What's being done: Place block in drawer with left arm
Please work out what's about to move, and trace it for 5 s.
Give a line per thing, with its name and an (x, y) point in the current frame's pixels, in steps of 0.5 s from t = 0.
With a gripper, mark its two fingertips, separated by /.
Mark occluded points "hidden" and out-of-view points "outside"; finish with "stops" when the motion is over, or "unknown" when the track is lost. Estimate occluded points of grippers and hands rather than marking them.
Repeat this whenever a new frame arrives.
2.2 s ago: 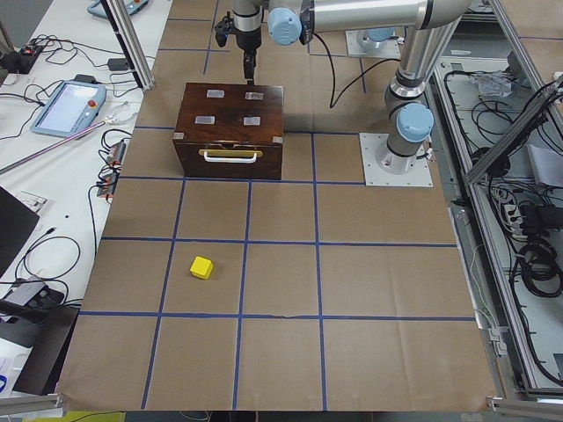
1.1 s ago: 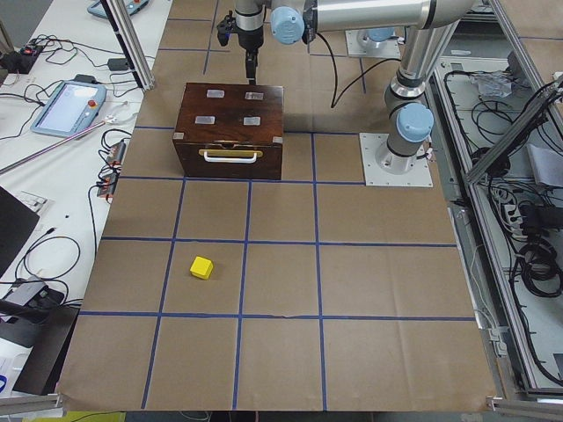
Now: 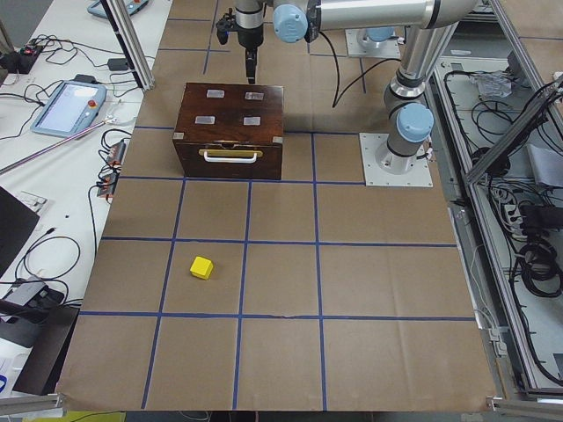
robot's left gripper: (252, 84)/(254, 66) (244, 109)/(244, 90) (237, 150)/(236, 128) (232, 174)/(229, 151) (230, 181)/(228, 156) (227, 179)/(227, 153) (226, 180)/(227, 155) (227, 183)/(227, 157) (226, 184)/(227, 159) (226, 188)/(228, 163) (229, 194)/(231, 169)

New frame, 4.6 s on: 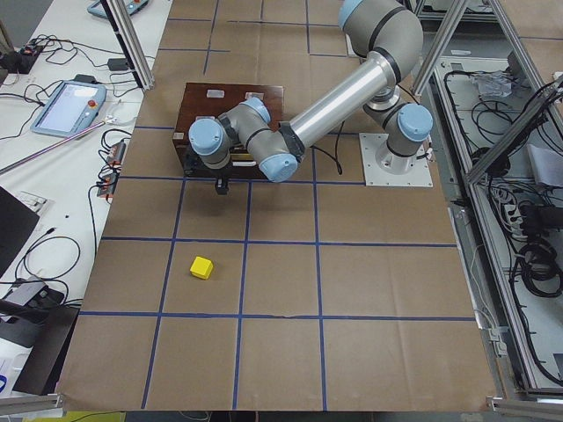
wooden drawer with white handle: (230, 138) (229, 141) (229, 144) (228, 151) (228, 157) (228, 160) (227, 163) (227, 166) (226, 169) stops
robot's left gripper: (226, 188)/(228, 163) (229, 194)/(231, 170) (230, 202)/(232, 177) (232, 209)/(233, 184) (231, 212)/(233, 187) (233, 218)/(234, 193) (234, 221)/(235, 196) (234, 225)/(235, 199) (233, 227)/(234, 201) (232, 229)/(234, 203) (226, 231)/(228, 205)

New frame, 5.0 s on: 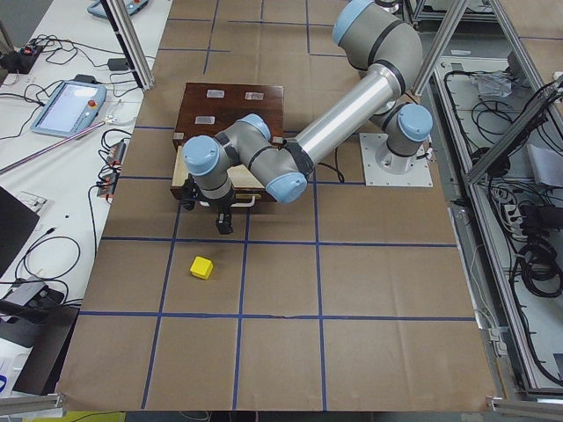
yellow block: (201, 268) (201, 268) (201, 268) (201, 268) (201, 268) (201, 268) (209, 253) (224, 222) (240, 190) (245, 173) (239, 172)
robot's left gripper: (227, 231)/(229, 205) (209, 243)/(213, 216) (192, 263)/(203, 237) (191, 275)/(205, 251) (195, 279)/(208, 254) (197, 278)/(206, 257) (202, 271)/(208, 257) (215, 244)/(221, 228) (244, 207)/(247, 190) (244, 180)/(246, 166) (238, 183)/(240, 169)

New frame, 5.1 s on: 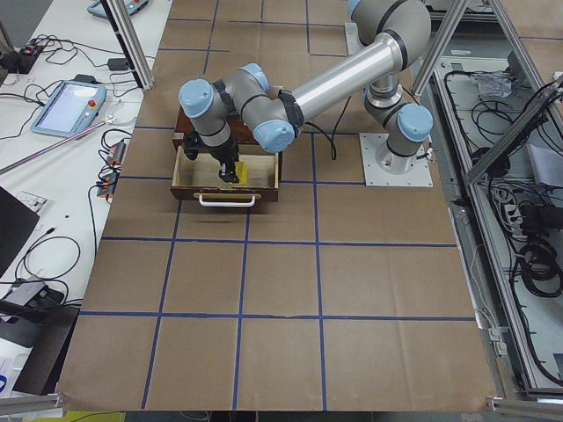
robot's left gripper: (237, 182)/(239, 168) (234, 177)/(236, 163) (233, 178)/(235, 164) (231, 180)/(233, 166) (227, 182)/(230, 166) (225, 181)/(228, 164) (226, 169)/(229, 146) (233, 133)/(235, 111) (241, 96)/(240, 78) (243, 92)/(241, 74) (244, 91)/(242, 73)

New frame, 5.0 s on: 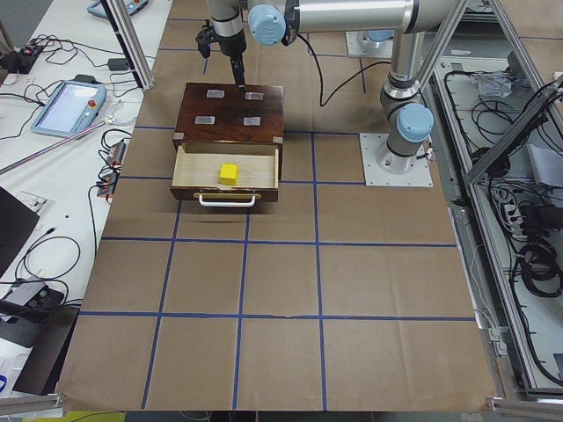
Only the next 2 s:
robot's left gripper: (243, 92)/(242, 74) (246, 82)/(244, 64) (254, 73)/(254, 57) (265, 79)/(264, 62) (261, 84)/(260, 67)

